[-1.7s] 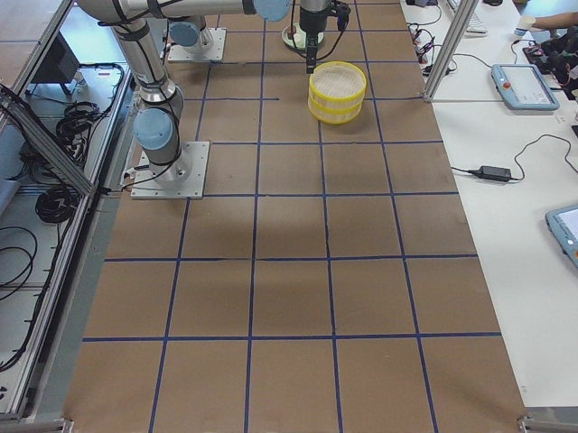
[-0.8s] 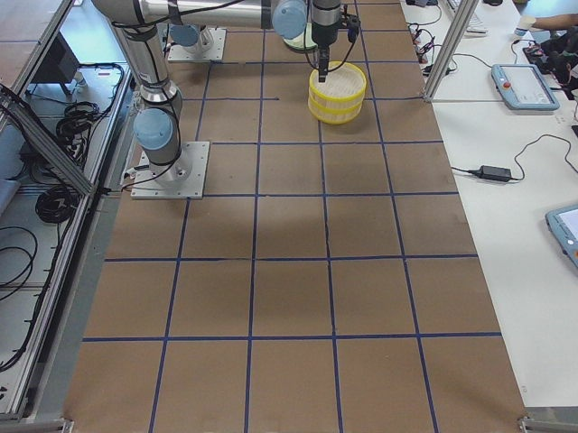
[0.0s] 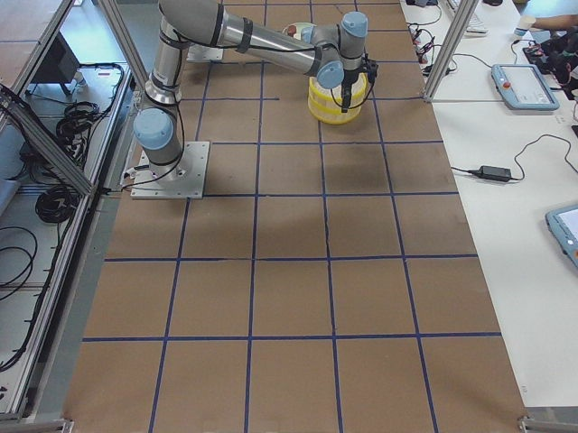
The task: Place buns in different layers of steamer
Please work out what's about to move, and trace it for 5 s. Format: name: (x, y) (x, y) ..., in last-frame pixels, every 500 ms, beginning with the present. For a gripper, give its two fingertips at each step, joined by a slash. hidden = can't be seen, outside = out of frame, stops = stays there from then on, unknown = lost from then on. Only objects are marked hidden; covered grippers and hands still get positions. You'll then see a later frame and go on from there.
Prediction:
yellow steamer upper layer: (337, 86) (339, 86) (341, 86) (343, 88) (344, 102) (346, 116) (346, 120) (346, 120) (346, 119) (347, 111) (348, 103)
white bun: hidden hidden hidden hidden hidden (299, 38) (313, 24) hidden hidden hidden hidden
right gripper: (345, 112)/(345, 103) (346, 110)/(346, 103) (347, 107)/(347, 102) (348, 108)/(348, 105) (350, 122)/(350, 118) (352, 137)/(352, 132) (353, 141)/(353, 137) (353, 141)/(353, 136) (353, 140)/(353, 135) (352, 131)/(352, 127) (351, 123)/(351, 118)
left gripper: outside outside outside (308, 19)/(308, 14) (304, 27)/(305, 22) (300, 35)/(301, 31) (312, 24)/(313, 20) (329, 28)/(329, 24) (340, 51)/(340, 46) (336, 48)/(336, 43) (333, 45)/(333, 40)

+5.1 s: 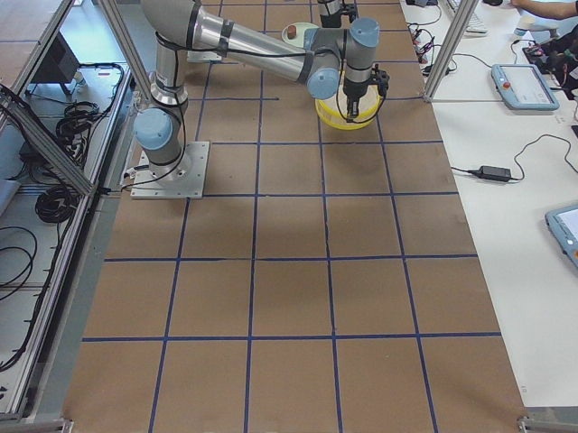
yellow steamer upper layer: (348, 102) (346, 95) (345, 88) stops
brown bun: (292, 32) hidden hidden hidden hidden hidden hidden hidden hidden (354, 53) (353, 58)
right gripper: (350, 122)/(350, 117) (347, 114)/(347, 110) (344, 106)/(344, 103) (341, 100)/(341, 97) (342, 102)/(342, 98) (342, 103)/(342, 99) (341, 106)/(342, 98) (345, 109)/(345, 101) (350, 113)/(350, 105) (336, 93)/(336, 87) (328, 86)/(328, 79)
left gripper: (332, 44)/(332, 40) (319, 37)/(319, 33) (305, 30)/(306, 26) (294, 25)/(295, 21) (293, 29)/(294, 24) (292, 32)/(293, 28) (295, 32)/(296, 27) outside outside (354, 54)/(354, 50) (353, 55)/(353, 50)

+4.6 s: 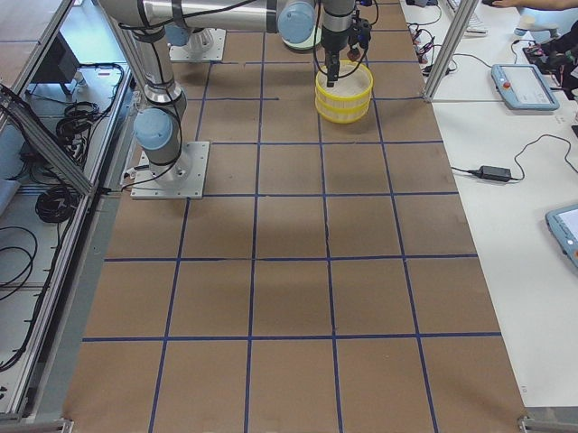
brown bun: (354, 53) (352, 60) (350, 67) stops
right gripper: (331, 87)/(331, 80) (327, 85)/(327, 79) (324, 84)/(324, 78) (321, 82)/(321, 77) (320, 83)/(320, 78) (320, 84)/(320, 78) (319, 85)/(319, 79) (319, 87)/(319, 80) (323, 85)/(323, 79) (326, 84)/(327, 78) (328, 85)/(329, 78)
left gripper: (354, 54)/(354, 50) (353, 56)/(353, 51) (352, 58)/(351, 52) (350, 59)/(350, 53) (347, 50)/(346, 44) (343, 39)/(343, 34) outside outside outside outside outside

